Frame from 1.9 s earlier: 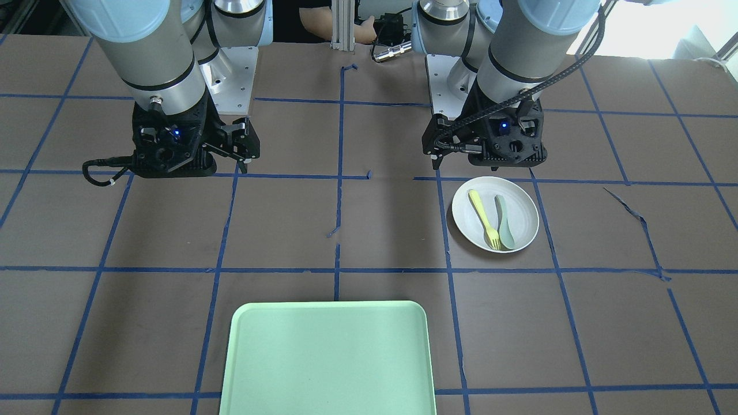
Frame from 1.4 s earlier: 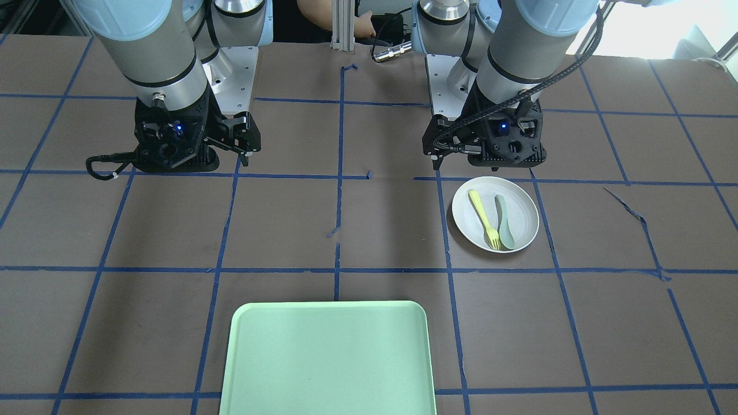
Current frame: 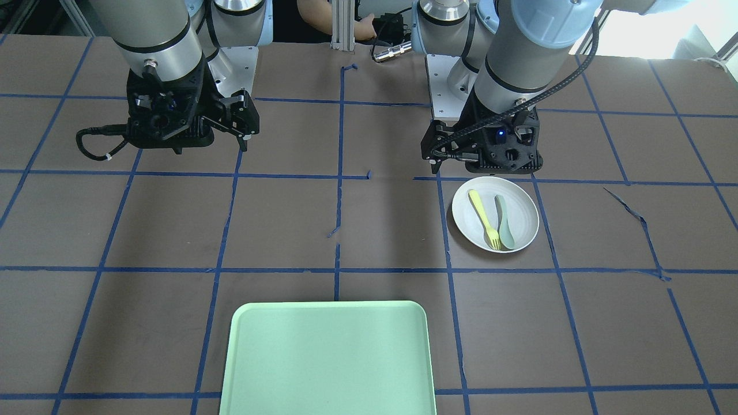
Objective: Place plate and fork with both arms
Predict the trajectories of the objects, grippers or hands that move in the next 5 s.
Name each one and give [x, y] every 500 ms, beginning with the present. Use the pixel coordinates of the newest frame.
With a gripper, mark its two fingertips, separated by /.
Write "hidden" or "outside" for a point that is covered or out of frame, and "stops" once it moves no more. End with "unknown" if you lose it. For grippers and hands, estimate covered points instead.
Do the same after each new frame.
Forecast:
white round plate: [495, 214] [495, 214] [495, 214] [495, 214] [495, 214] [495, 214] [496, 214] [497, 213] [510, 221] [463, 267] [407, 318]
yellow plastic fork: [484, 219] [484, 219] [484, 219] [484, 219] [484, 219] [484, 219] [486, 219] [488, 218] [499, 226] [452, 272] [396, 323]
pale green spoon: [505, 224] [505, 224] [505, 224] [505, 224] [505, 224] [505, 224] [506, 223] [507, 223] [520, 232] [474, 277] [419, 329]
robot's left gripper: [487, 172]/[435, 171] [486, 173]/[434, 173] [488, 173]/[436, 173] [541, 189]/[493, 188] [571, 205]/[536, 202] [552, 207]/[525, 203] [540, 210]/[520, 206] [531, 211]/[525, 210] [548, 218]/[546, 218] [537, 237]/[535, 237] [457, 301]/[455, 301]
robot's right gripper: [243, 148]/[184, 150] [244, 149]/[185, 151] [244, 153]/[185, 156] [245, 160]/[188, 162] [246, 163]/[189, 165] [247, 166]/[191, 168] [247, 167]/[192, 169] [247, 167]/[192, 169] [246, 167]/[191, 169] [246, 168]/[191, 170] [248, 175]/[193, 177]

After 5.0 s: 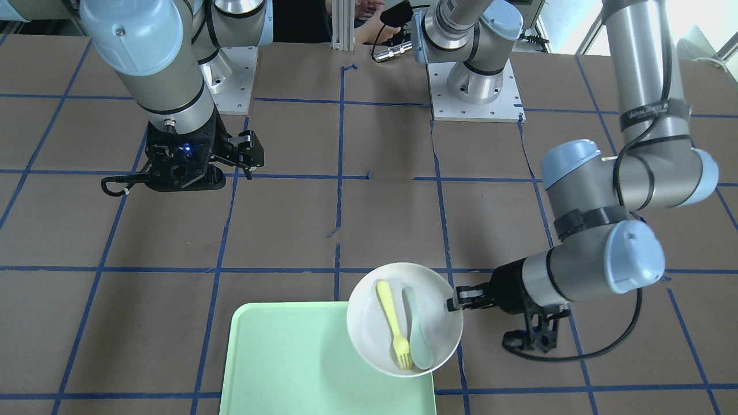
white round plate: [405, 319] [363, 339] [326, 357] [327, 357] [327, 357] [328, 357] [328, 357] [329, 357] [331, 358] stops
yellow plastic fork: [394, 325] [353, 344] [316, 361] [317, 361] [318, 361] [319, 361] [319, 361] [320, 361] [322, 363] stops
pale green spoon: [417, 331] [374, 351] [336, 369] [336, 369] [337, 369] [337, 369] [337, 369] stops
robot's left gripper: [454, 303]/[452, 303] [388, 342]/[386, 342] [376, 348]/[373, 348] [380, 350]/[369, 350] [454, 337]/[410, 330] [520, 311]/[473, 304] [521, 303]/[475, 295] stops
robot's right gripper: [248, 175]/[193, 178] [248, 180]/[193, 183] [250, 181]/[195, 183] [250, 193]/[195, 195] [258, 263]/[202, 266] [299, 326]/[266, 331] [319, 346]/[290, 352] [329, 346]/[305, 352] [331, 348]/[308, 353] [330, 351]/[308, 357] [324, 353]/[317, 355]

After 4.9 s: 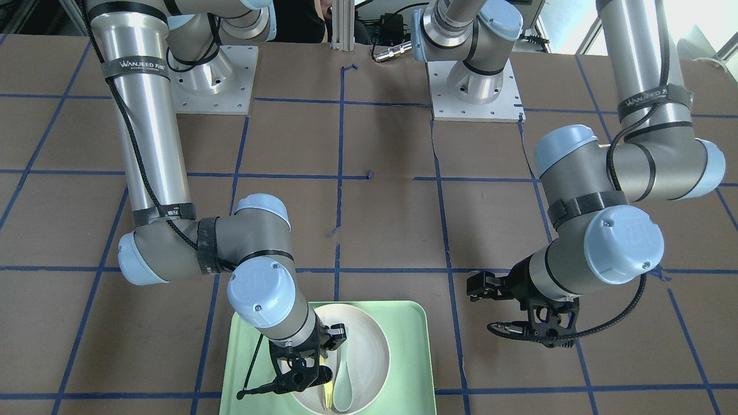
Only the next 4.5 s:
yellow plastic fork: [326, 365] [325, 368] [309, 373] [282, 370] [256, 367] [247, 365] stops
robot's left gripper: [519, 304]/[474, 296] [519, 304]/[474, 296] [520, 304]/[474, 296] [514, 301]/[469, 294] [512, 300]/[467, 293] [517, 293]/[470, 285] [523, 253]/[473, 253] [518, 201]/[464, 205] [510, 184]/[457, 187] [505, 183]/[453, 185]
robot's right gripper: [326, 353]/[314, 356] [321, 353]/[316, 354] [303, 357]/[297, 358] [259, 362]/[253, 362] [264, 354]/[247, 354] [267, 341]/[218, 342] [233, 260]/[176, 259] [232, 191]/[173, 189] [232, 183]/[174, 180] [235, 174]/[176, 171]

